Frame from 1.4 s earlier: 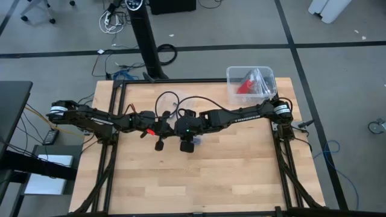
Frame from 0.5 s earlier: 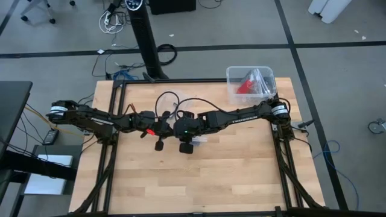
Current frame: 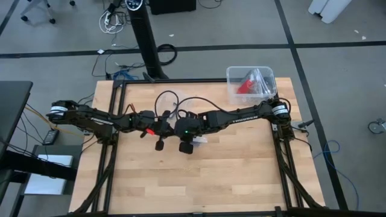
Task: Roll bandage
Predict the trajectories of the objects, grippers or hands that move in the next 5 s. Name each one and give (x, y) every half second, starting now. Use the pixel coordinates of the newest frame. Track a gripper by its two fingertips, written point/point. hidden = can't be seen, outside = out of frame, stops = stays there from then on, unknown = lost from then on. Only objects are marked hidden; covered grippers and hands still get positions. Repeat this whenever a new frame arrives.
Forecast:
robot's right gripper: (179, 136)/(180, 134) (177, 137)/(178, 133) (178, 136)/(179, 133) (181, 134)/(181, 133) (186, 133)/(186, 133) (181, 134)/(182, 129) stops

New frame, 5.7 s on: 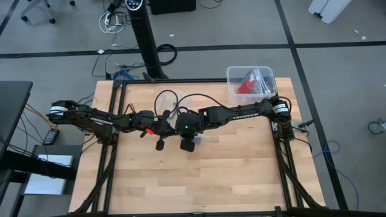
blue bandage roll in clear bag: (192, 137) (191, 137) (192, 136) (193, 137) (192, 138) (192, 138) (192, 138) (192, 139) (191, 139) (193, 141) (208, 107)
robot's left gripper: (181, 134)/(181, 134) (181, 134)/(181, 134) (181, 134)/(181, 134) (180, 134)/(180, 134) (180, 134)/(180, 134) (180, 134)/(180, 134) (180, 134)/(180, 134) (181, 135)/(181, 135) (181, 135)/(181, 135) (183, 131)/(182, 135) (181, 124)/(179, 131)
robot's right gripper: (181, 136)/(181, 134) (183, 135)/(184, 134) (189, 136)/(189, 135) (196, 137)/(196, 136) (204, 139)/(204, 138) (209, 141)/(209, 139) (209, 143)/(211, 134) (194, 139)/(196, 131) (194, 135)/(194, 135) (200, 133)/(200, 133) (216, 106)/(216, 106)

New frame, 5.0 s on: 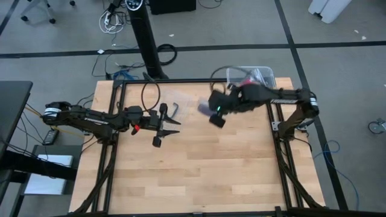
blue bandage roll in clear bag: (208, 107) (233, 81) (247, 68) (245, 76) (243, 83) (239, 87) (239, 86) (238, 86) (238, 87) (238, 87) (230, 92)
clear plastic box: (251, 85) (251, 85) (251, 85) (251, 85) (251, 85) (251, 85) (251, 85) (251, 85) (251, 85) (250, 85) (243, 90)
robot's right gripper: (216, 106)/(216, 106) (240, 72)/(240, 72) (245, 73)/(245, 73) (248, 77)/(248, 77) (246, 79)/(246, 79) (248, 84)/(248, 84) (250, 79)/(250, 79) (249, 81)/(253, 80) (224, 82)/(229, 80) (233, 83)/(234, 82) (222, 99)/(222, 99)

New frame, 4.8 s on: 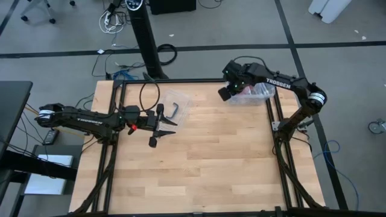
blue bandage roll in clear bag: (236, 88) (221, 98) (213, 104) (217, 101) (220, 99) (218, 99) (216, 100) (214, 104) (213, 107) stops
clear plastic box: (249, 86) (234, 94) (226, 99) (230, 97) (233, 96) (232, 96) (230, 97) (228, 101) (226, 104) stops
robot's left gripper: (177, 125)/(176, 132) (177, 125)/(176, 132) (177, 125)/(176, 132) (177, 124)/(176, 131) (177, 125)/(176, 133) (175, 128)/(174, 135) (175, 128)/(173, 135) (171, 129)/(169, 136) (163, 128)/(163, 135) (165, 129)/(164, 134) (166, 131)/(165, 134)
robot's right gripper: (230, 93)/(230, 93) (210, 109)/(210, 109) (210, 105)/(210, 105) (218, 101)/(218, 101) (222, 95)/(222, 95) (227, 109)/(227, 106) (218, 114)/(218, 111) (209, 115)/(209, 109) (202, 117)/(203, 107) stops

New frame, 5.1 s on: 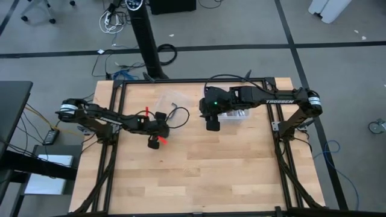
clear lid with black handle: (172, 111) (172, 109) (173, 99) (178, 90) (179, 91) (180, 93) (183, 95) (181, 93) (199, 78) (212, 82) (222, 91)
robot's left gripper: (166, 132)/(166, 133) (168, 128)/(168, 128) (165, 116)/(165, 117) (162, 115)/(162, 115) (162, 116)/(162, 116) (161, 116)/(161, 116) (162, 112)/(161, 114) (154, 100)/(155, 110) (151, 102)/(153, 112) (155, 105)/(156, 115) (155, 105)/(156, 115)
robot's right gripper: (201, 116)/(201, 108) (200, 119)/(200, 111) (199, 121)/(200, 112) (188, 120)/(189, 113) (179, 105)/(180, 100) (179, 102)/(179, 101) (184, 103)/(184, 103) (184, 101)/(184, 100) (195, 84)/(195, 84) (212, 84)/(213, 83) (225, 97)/(225, 96)

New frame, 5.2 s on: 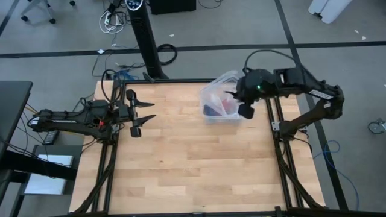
blue bandage roll in clear bag: (213, 108) (216, 114) (220, 119) (220, 119) (218, 119) (213, 120) (207, 122) (201, 124) stops
clear plastic box: (226, 105) (230, 112) (233, 118) (233, 118) (232, 118) (227, 119) (221, 121) (215, 123) stops
clear lid with black handle: (226, 95) (226, 101) (226, 108) (233, 111) (233, 113) (227, 116) (220, 118) (215, 121) stops
robot's left gripper: (154, 105)/(156, 115) (155, 105)/(156, 115) (155, 106)/(156, 116) (159, 108)/(160, 118) (160, 108)/(161, 118) (160, 109)/(161, 118) (162, 110)/(163, 119) (162, 110)/(163, 120) (173, 116)/(174, 122) (182, 112)/(182, 112) (191, 110)/(191, 110)
robot's right gripper: (233, 98)/(233, 96) (235, 101)/(236, 100) (232, 108)/(232, 107) (235, 110)/(236, 109) (235, 111)/(235, 110) (227, 118)/(227, 117) (219, 117)/(219, 116) (210, 121)/(211, 117) (218, 105)/(219, 103) (219, 105)/(219, 105) (216, 107)/(216, 107)

